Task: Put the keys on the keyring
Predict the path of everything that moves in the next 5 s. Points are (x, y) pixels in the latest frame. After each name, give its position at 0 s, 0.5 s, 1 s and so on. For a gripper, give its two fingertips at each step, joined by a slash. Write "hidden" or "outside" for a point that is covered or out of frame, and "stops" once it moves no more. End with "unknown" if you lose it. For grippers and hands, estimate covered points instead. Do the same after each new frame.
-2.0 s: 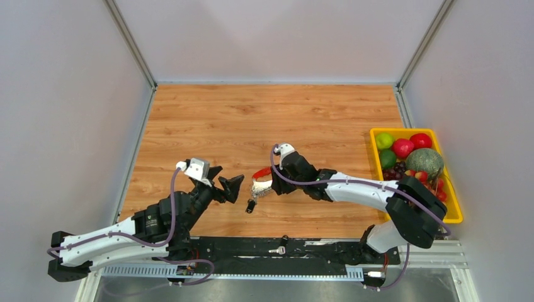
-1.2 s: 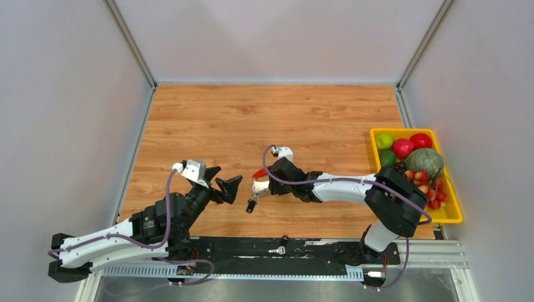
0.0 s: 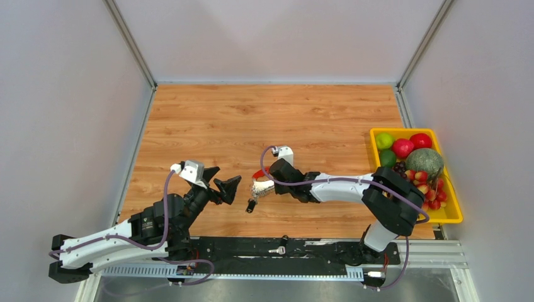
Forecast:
red-handled metal keyring with keys: (262, 184) (263, 189) (268, 196) (274, 199) (271, 206) (269, 211) (274, 209) (269, 212) (266, 211) (261, 209) (260, 205)
robot's left gripper: (219, 167)/(240, 175) (224, 169)/(243, 179) (239, 170)/(254, 189) (254, 178)/(262, 204) (263, 186)/(267, 214) (266, 195)/(268, 214) (271, 204)/(271, 211) (268, 202)/(268, 210) (269, 204)/(269, 204) (260, 198)/(260, 198) (257, 197)/(257, 197)
robot's right gripper: (277, 184)/(277, 184) (274, 179)/(274, 179) (272, 180)/(272, 180) (271, 191)/(271, 191) (269, 194)/(269, 194) (267, 198)/(267, 198) (266, 202)/(266, 202) (266, 203)/(266, 203) (265, 204)/(265, 204) (276, 204)/(275, 194) (267, 202)/(266, 194)

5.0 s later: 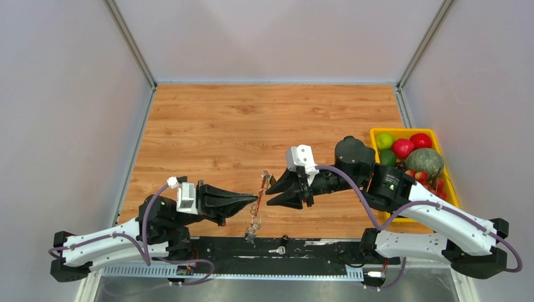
red-handled metal keyring with keys: (259, 204) (259, 205) (260, 203) (260, 205) (259, 205) (259, 203) (261, 200) (265, 204) (268, 212) (273, 225) (277, 242)
robot's left gripper: (257, 197)/(257, 197) (255, 196)/(255, 196) (255, 195)/(255, 195) (254, 195)/(254, 195) (256, 195)/(256, 195) (255, 195)/(255, 195) (256, 195)/(256, 195) (255, 193)/(255, 196) (247, 190)/(248, 211) stops
robot's right gripper: (267, 202)/(266, 194) (259, 202)/(258, 195) (257, 200)/(257, 195) (257, 198)/(257, 193) (257, 194)/(257, 190) (259, 194)/(259, 188) (257, 195)/(256, 190) (257, 194)/(257, 194) (269, 202)/(269, 202) (268, 213)/(268, 213) (263, 203)/(263, 203)

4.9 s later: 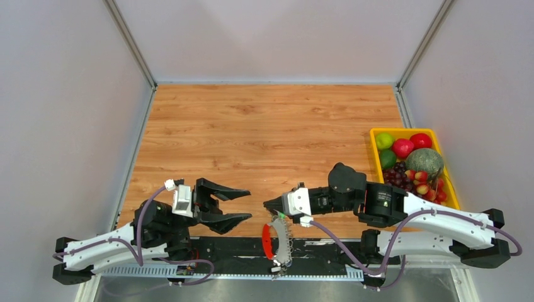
robot's left gripper: (249, 193)/(251, 213) (250, 190)/(254, 211) (232, 172)/(248, 179) (220, 172)/(240, 176) (215, 173)/(234, 176) (214, 174)/(233, 177) (214, 174)/(233, 177) (217, 175)/(237, 179) (230, 177)/(248, 184) stops
robot's right gripper: (264, 205)/(264, 205) (266, 197)/(266, 193) (266, 228)/(264, 220) (270, 271)/(264, 267) outside outside outside (254, 239)/(257, 223) (281, 221)/(293, 211) (289, 233)/(302, 228) (283, 231)/(296, 229)

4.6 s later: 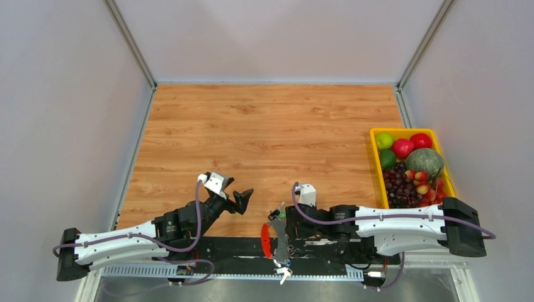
red-handled metal keyring with keys: (276, 243) (275, 242) (274, 242) (274, 236) (273, 203) (269, 193) (267, 192) (268, 186) (266, 183) (266, 181) (265, 179)
robot's left gripper: (234, 178)/(252, 188) (231, 177)/(250, 187) (231, 178)/(249, 188) (231, 179)/(249, 188) (230, 178)/(248, 188) (231, 179)/(249, 190) (245, 179)/(261, 197) (259, 176)/(275, 196) (263, 179)/(274, 191) (265, 181)/(265, 181) (262, 183)/(262, 183)
robot's right gripper: (287, 231)/(301, 226) (282, 234)/(295, 231) (281, 233)/(290, 229) (282, 225)/(282, 225) (278, 187)/(278, 187) (278, 173)/(278, 173) (270, 174)/(270, 174) (269, 173)/(269, 173) (267, 171)/(267, 171) (269, 170)/(269, 170) (272, 179)/(278, 173)

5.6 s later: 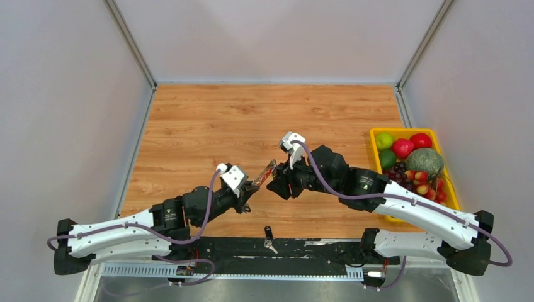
red-handled metal keyring with keys: (262, 178) (257, 171) (256, 172) (257, 172) (257, 172) (258, 172) (260, 172) (261, 173) (258, 177) (255, 185) (255, 194)
robot's left gripper: (258, 184)/(258, 184) (253, 178)/(253, 178) (252, 181)/(252, 181) (252, 181)/(252, 181) (251, 180)/(251, 180) (252, 181)/(252, 181) (255, 180)/(255, 180) (256, 181)/(256, 181) (255, 183)/(255, 183) (251, 191)/(251, 191) (251, 197)/(251, 197)
robot's right gripper: (268, 186)/(274, 179) (265, 181)/(271, 176) (258, 181)/(263, 176) (252, 178)/(256, 174) (250, 176)/(253, 174) (251, 172)/(252, 171) (255, 171)/(255, 171) (259, 177)/(262, 175) (268, 173)/(274, 164) (261, 210)/(263, 195) (269, 196)/(272, 186)

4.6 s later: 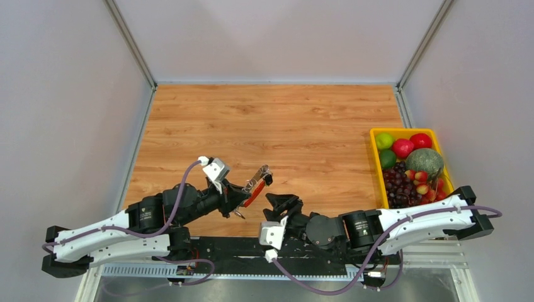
red-handled metal keyring with keys: (255, 188) (255, 196) (257, 201) (258, 204) (259, 205) (261, 202) (264, 200) (263, 210) (262, 216) (260, 219) (264, 221)
robot's left gripper: (250, 192)/(250, 192) (251, 199)/(251, 199) (252, 203)/(252, 203) (253, 207)/(253, 207) (253, 210)/(253, 210) (253, 208)/(253, 208) (256, 202)/(259, 207) (255, 203)/(258, 216) (253, 196)/(256, 212) (258, 207)/(257, 224) (260, 216)/(260, 217)
robot's right gripper: (265, 208)/(267, 194) (267, 195)/(270, 185) (262, 201)/(263, 192) (259, 205)/(259, 197) (259, 202)/(259, 200) (258, 198)/(258, 198) (259, 191)/(259, 191) (263, 194)/(263, 194) (262, 203)/(262, 203) (261, 210)/(261, 210) (260, 215)/(260, 215)

